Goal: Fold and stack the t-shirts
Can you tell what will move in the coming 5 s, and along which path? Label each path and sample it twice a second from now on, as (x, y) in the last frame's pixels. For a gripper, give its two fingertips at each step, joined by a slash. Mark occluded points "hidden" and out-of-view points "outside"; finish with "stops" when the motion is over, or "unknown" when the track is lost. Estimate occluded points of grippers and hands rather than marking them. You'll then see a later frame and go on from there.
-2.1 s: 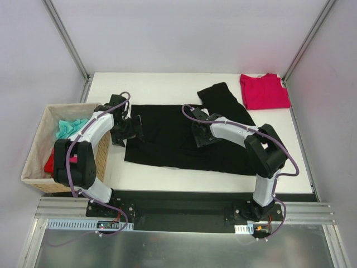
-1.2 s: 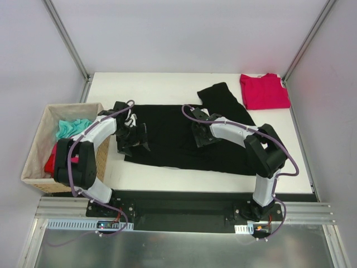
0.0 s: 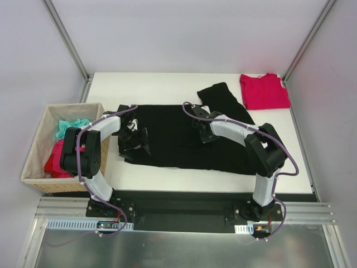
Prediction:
robot's left gripper: (133, 159)/(150, 153) (133, 159)/(150, 153) (133, 159)/(150, 153) (132, 158)/(150, 153) (127, 143)/(145, 138) (123, 145)/(141, 139) (122, 147)/(140, 142) stops
robot's right gripper: (211, 140)/(211, 140) (215, 134)/(215, 134) (217, 134)/(217, 134) (210, 135)/(224, 131) (215, 134)/(234, 130) (231, 145)/(249, 144) (240, 148)/(246, 148) (242, 149)/(247, 149) (241, 145)/(246, 146) (244, 147)/(251, 149) (245, 149)/(248, 150)

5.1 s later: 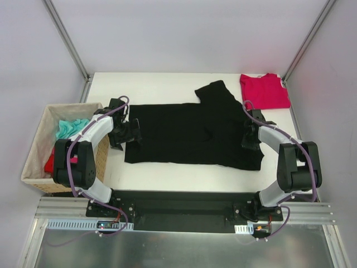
robot's left gripper: (123, 149)/(141, 143) (123, 149)/(141, 143) (123, 149)/(141, 144) (123, 149)/(141, 144) (123, 149)/(141, 144) (123, 149)/(141, 144) (124, 140)/(142, 135) (126, 136)/(144, 131) (127, 132)/(145, 126) (128, 141)/(143, 137) (134, 141)/(142, 139)
robot's right gripper: (245, 149)/(247, 150) (246, 149)/(246, 149) (251, 144)/(251, 144) (254, 144)/(254, 144) (255, 125)/(256, 125) (246, 129)/(258, 134) (223, 125)/(241, 126) (227, 149)/(245, 151) (230, 147)/(247, 150) stops

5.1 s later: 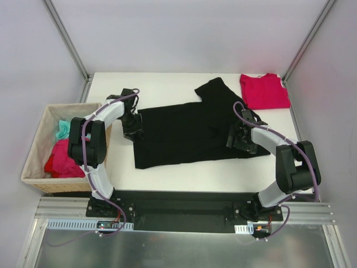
robot's left gripper: (135, 141)/(142, 139) (137, 141)/(143, 139) (130, 143)/(148, 139) (130, 144)/(148, 140) (132, 143)/(142, 140) (137, 142)/(138, 142) (136, 142)/(137, 142) (134, 137)/(135, 136) (130, 141)/(132, 140) (120, 139)/(138, 135) (127, 122)/(146, 118)
robot's right gripper: (230, 148)/(247, 152) (230, 148)/(246, 152) (230, 148)/(246, 152) (230, 148)/(246, 152) (230, 148)/(246, 152) (230, 148)/(246, 152) (230, 148)/(246, 152) (230, 148)/(246, 152) (230, 148)/(245, 151) (231, 146)/(246, 149) (228, 113)/(244, 116)

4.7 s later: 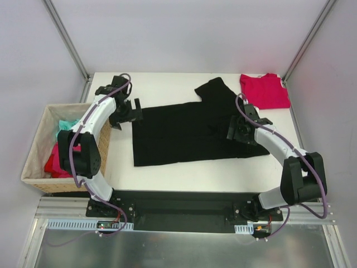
black t-shirt: (201, 128) (201, 128) (201, 128) (201, 128) (202, 129) (201, 138) (199, 146) (199, 150) (199, 150) (199, 150) (198, 154)
robot's left gripper: (121, 129)/(141, 124) (129, 125)/(147, 121) (132, 115)/(150, 110) (137, 121)/(154, 115) (137, 121)/(154, 115) (135, 126)/(152, 121) (130, 139)/(148, 135) (129, 140)/(147, 136) (134, 130)/(152, 126) (133, 131)/(151, 128) (133, 138)/(151, 135)
robot's right gripper: (231, 138)/(247, 142) (222, 104)/(238, 107) (216, 100)/(231, 102) (222, 101)/(236, 105) (221, 110)/(234, 115) (223, 121)/(236, 128) (221, 134)/(236, 139) (224, 137)/(239, 141) (222, 125)/(238, 128) (222, 131)/(238, 133) (221, 136)/(237, 138)

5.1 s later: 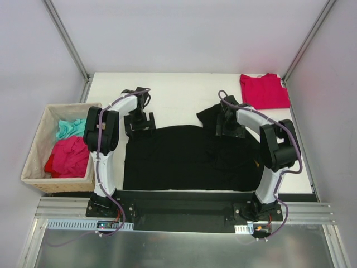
robot's left gripper: (133, 140)/(151, 137) (131, 134)/(149, 132) (121, 125)/(139, 121) (129, 131)/(136, 129) (131, 131)/(135, 130) stops
robot's right gripper: (221, 138)/(237, 140) (222, 136)/(238, 137) (218, 111)/(234, 111) (221, 112)/(237, 112) (221, 112)/(237, 112) (219, 108)/(234, 109) (216, 97)/(230, 98) (224, 98)/(236, 99) (223, 105)/(233, 107) (224, 106)/(229, 107) (224, 107)/(226, 107)

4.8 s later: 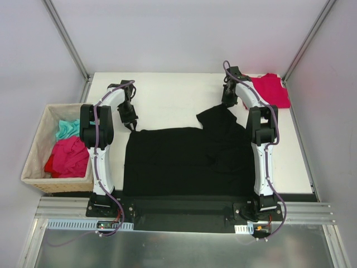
black t-shirt: (198, 158) (198, 158) (198, 158) (198, 157) (198, 159) (197, 160) (197, 164) (197, 168) stops
robot's left gripper: (133, 131)/(135, 130) (134, 131)/(135, 131) (134, 130)/(135, 130) (134, 125)/(134, 125) (133, 129)/(134, 129) (132, 129)/(133, 129) (127, 135)/(128, 135) (126, 141)/(126, 140) (126, 145)/(126, 145) (127, 150)/(128, 150) (123, 162)/(141, 158)
robot's right gripper: (224, 107)/(227, 107) (225, 107)/(226, 107) (225, 110)/(226, 110) (228, 107)/(229, 107) (243, 113)/(244, 113) (249, 119)/(250, 119) (256, 130)/(256, 130) (258, 143)/(259, 143) (260, 157)/(260, 158) (254, 167)/(254, 167) (246, 172)/(251, 173)

